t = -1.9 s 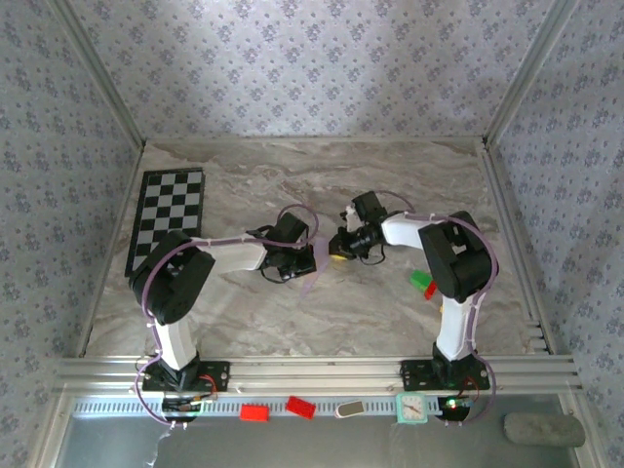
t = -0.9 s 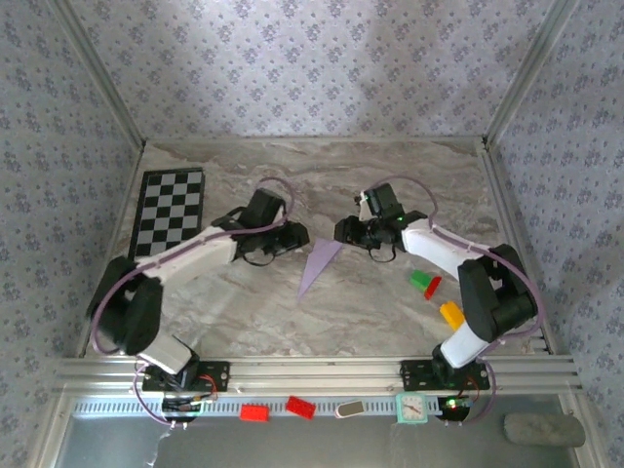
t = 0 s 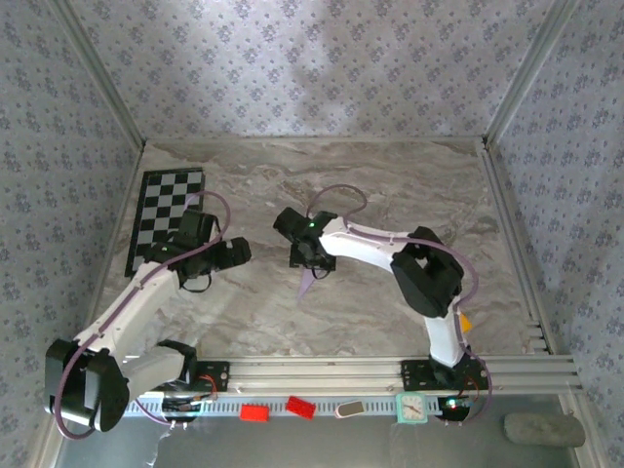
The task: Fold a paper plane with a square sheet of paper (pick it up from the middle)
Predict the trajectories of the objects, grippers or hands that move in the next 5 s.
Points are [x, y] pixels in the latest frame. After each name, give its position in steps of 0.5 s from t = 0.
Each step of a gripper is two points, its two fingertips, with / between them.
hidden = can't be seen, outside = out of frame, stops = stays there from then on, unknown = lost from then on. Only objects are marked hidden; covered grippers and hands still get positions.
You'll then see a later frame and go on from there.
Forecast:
purple folded paper: [316, 262] [314, 263] [312, 264] [305, 261] [282, 255] [285, 261] stops
robot's left gripper: [211, 262]/[243, 252] [208, 263]/[241, 253] [208, 263]/[241, 253] [206, 260]/[238, 249] [224, 262]/[245, 248] [255, 272]/[270, 262] [266, 269]/[276, 262] [269, 261]/[275, 258] stops
robot's right gripper: [303, 261]/[325, 263] [314, 262]/[332, 264] [321, 265]/[327, 265] [314, 251]/[315, 251] [287, 248]/[287, 248] [294, 260]/[296, 260] [293, 259]/[295, 260] [293, 260]/[295, 260] [293, 258]/[298, 259] [294, 254]/[301, 255] [301, 256]/[301, 256]

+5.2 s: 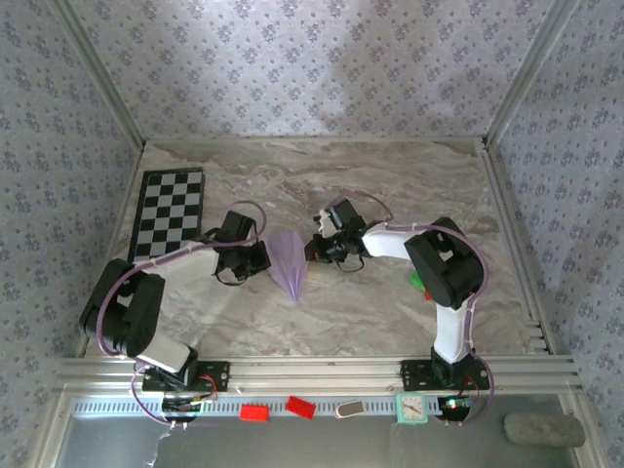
robot's left gripper: [267, 265]/[267, 265] [260, 271]/[267, 267] [274, 280]/[285, 273] [285, 278]/[291, 274] [281, 280]/[291, 275] [282, 280]/[293, 275] [276, 280]/[290, 275] [281, 279]/[289, 276] [289, 277]/[298, 274] stops

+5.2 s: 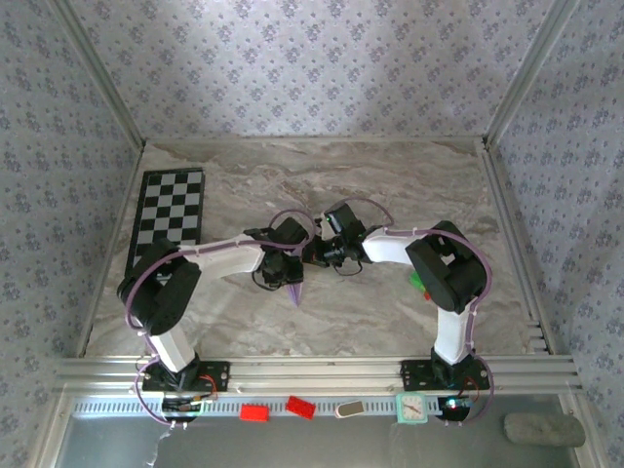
purple folded paper: [293, 266] [298, 245] [304, 227] [309, 215] [309, 215] [309, 215] [309, 214] [306, 213] stops
robot's left gripper: [289, 282]/[296, 280] [291, 273]/[291, 273] [299, 232]/[299, 232] [302, 229]/[304, 229] [298, 229]/[305, 229] [297, 228]/[308, 227] [297, 226]/[309, 225] [296, 225]/[310, 223] [285, 194]/[305, 192] [203, 202]/[240, 194] [150, 247]/[185, 233]
robot's right gripper: [302, 259]/[304, 260] [317, 244]/[330, 248] [356, 230]/[378, 236] [363, 226]/[384, 233] [362, 228]/[383, 235] [361, 229]/[382, 237] [360, 231]/[381, 238] [360, 231]/[381, 238] [365, 211]/[391, 217] [404, 186]/[440, 195] [431, 218]/[466, 231]

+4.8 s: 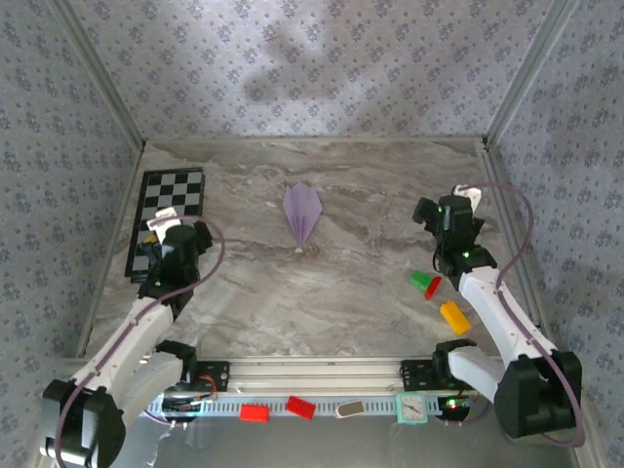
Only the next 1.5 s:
robot's left gripper: [157, 237]/[193, 222] [157, 248]/[192, 238] [178, 230]/[211, 227] [178, 222]/[211, 220]
robot's right gripper: [429, 203]/[464, 217] [422, 226]/[456, 232] [415, 224]/[449, 224] [418, 220]/[452, 221]

